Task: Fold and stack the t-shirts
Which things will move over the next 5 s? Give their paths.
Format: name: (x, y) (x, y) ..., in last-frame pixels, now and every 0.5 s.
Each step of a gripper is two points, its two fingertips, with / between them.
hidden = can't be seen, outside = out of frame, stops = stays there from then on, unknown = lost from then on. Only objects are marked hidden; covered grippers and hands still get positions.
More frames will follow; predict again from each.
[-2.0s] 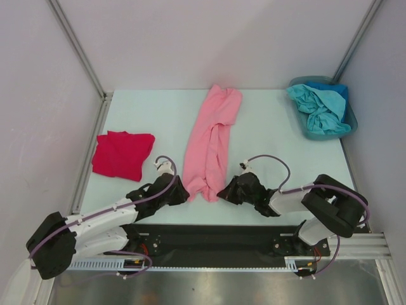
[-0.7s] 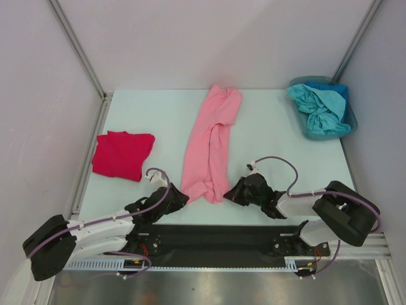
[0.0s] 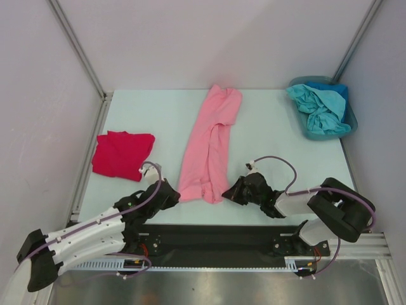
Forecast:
robot's left gripper: (178, 194)/(178, 194) (172, 205)/(175, 204) (174, 205)/(176, 204) stops
robot's right gripper: (224, 194)/(224, 194) (223, 194)/(223, 194) (216, 193)/(222, 195) (218, 194)/(225, 196) (221, 193)/(227, 195) (229, 192)/(229, 192) (225, 188)/(225, 188) (208, 178)/(208, 178) (195, 187)/(195, 187) (184, 188)/(191, 189) (188, 182)/(200, 184)

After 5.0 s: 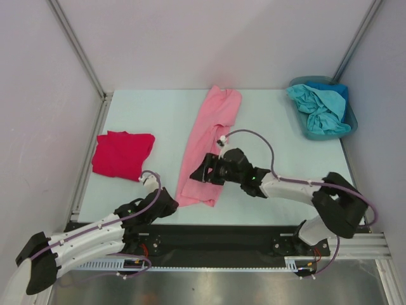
robot's right gripper: (191, 176)/(202, 178) (221, 185)/(232, 188) (226, 192)/(235, 196) (213, 196)/(221, 200) (211, 196)/(217, 199) (206, 197)/(209, 199) (210, 198)/(211, 198) (217, 197)/(218, 197) (227, 199)/(227, 199) (223, 204)/(226, 205) (225, 206)/(225, 206)

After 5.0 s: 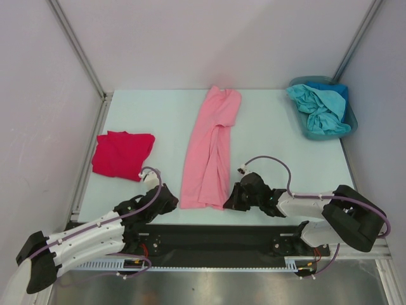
pink t-shirt: (211, 150) (215, 157) (216, 157) (216, 158) (216, 158) (216, 158) (216, 158) (216, 158) (216, 154) (216, 149) (216, 144)
robot's left gripper: (175, 200)/(177, 199) (175, 200)/(177, 199) (177, 199)/(179, 198) (181, 200)/(183, 199) (188, 204)/(192, 202) (193, 208)/(198, 206) (198, 215)/(201, 214) (194, 214)/(194, 214) (197, 204)/(197, 204) (193, 180)/(193, 180) (193, 171)/(193, 171)
robot's right gripper: (225, 206)/(225, 206) (236, 212)/(237, 212) (236, 213)/(238, 213) (233, 211)/(239, 213) (233, 212)/(239, 213) (232, 211)/(237, 212) (232, 210)/(237, 212) (240, 212)/(240, 212) (237, 207)/(237, 207) (234, 183)/(234, 183) (233, 174)/(233, 174)

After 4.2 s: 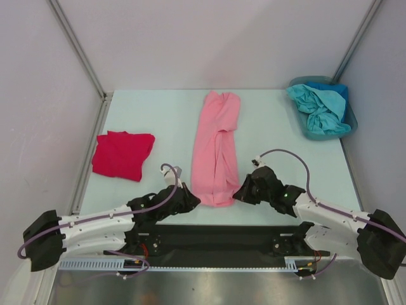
pink t-shirt: (216, 152) (216, 147) (216, 142) (216, 137) (216, 136) stops
robot's left gripper: (199, 199)/(199, 199) (191, 172)/(191, 172) (195, 164)/(195, 164) (198, 150)/(198, 150) (194, 142)/(194, 142) (192, 139)/(198, 137) (187, 132)/(195, 129) (181, 169)/(188, 166) (182, 171)/(189, 168) (188, 168)/(194, 165) (188, 170)/(193, 168)
robot's right gripper: (235, 196)/(235, 196) (235, 179)/(235, 179) (230, 164)/(230, 164) (229, 154)/(229, 154) (234, 142)/(234, 142) (227, 139)/(235, 145) (229, 128)/(238, 132) (238, 171)/(248, 175) (237, 171)/(245, 176) (230, 163)/(237, 168) (228, 161)/(235, 166)

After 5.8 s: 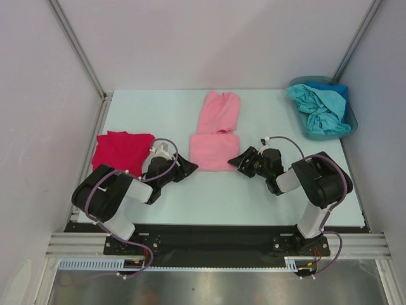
pink t-shirt: (216, 133) (216, 134) (217, 135) (217, 135) (217, 135) (217, 137) (213, 145) (211, 148) (211, 138) (214, 129) (213, 126)
robot's left gripper: (189, 170)/(197, 165) (191, 169)/(195, 166) (190, 169)/(190, 169) (187, 173)/(192, 171) (190, 169)/(195, 166) (193, 169)/(193, 169) (188, 176)/(188, 176) (185, 183)/(185, 183) (190, 152)/(190, 152) (191, 111)/(191, 111) (192, 109)/(194, 109)
robot's right gripper: (229, 161)/(235, 166) (233, 165)/(234, 166) (234, 167)/(234, 167) (234, 168)/(234, 168) (234, 168)/(234, 168) (234, 168)/(234, 168) (237, 173)/(237, 173) (237, 177)/(237, 177) (237, 149)/(237, 149) (236, 107)/(236, 107) (230, 109)/(231, 110)

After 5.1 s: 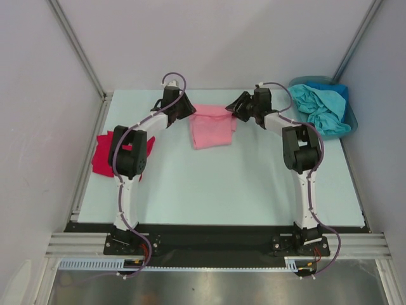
robot's left gripper: (190, 112)/(195, 110) (186, 102)/(194, 98) (180, 128)/(187, 124) (184, 138)/(190, 134) (190, 132)/(196, 127) (188, 139)/(193, 133) (191, 129)/(195, 123) (191, 135)/(195, 128) (191, 133)/(196, 126) (194, 128)/(199, 121) (199, 129)/(203, 125)
robot's right gripper: (227, 108)/(233, 114) (227, 89)/(236, 97) (239, 122)/(250, 130) (243, 132)/(252, 141) (235, 120)/(242, 128) (230, 119)/(236, 127) (230, 119)/(236, 127) (230, 119)/(236, 127) (230, 120)/(236, 127) (229, 120)/(235, 127) (223, 123)/(228, 129)

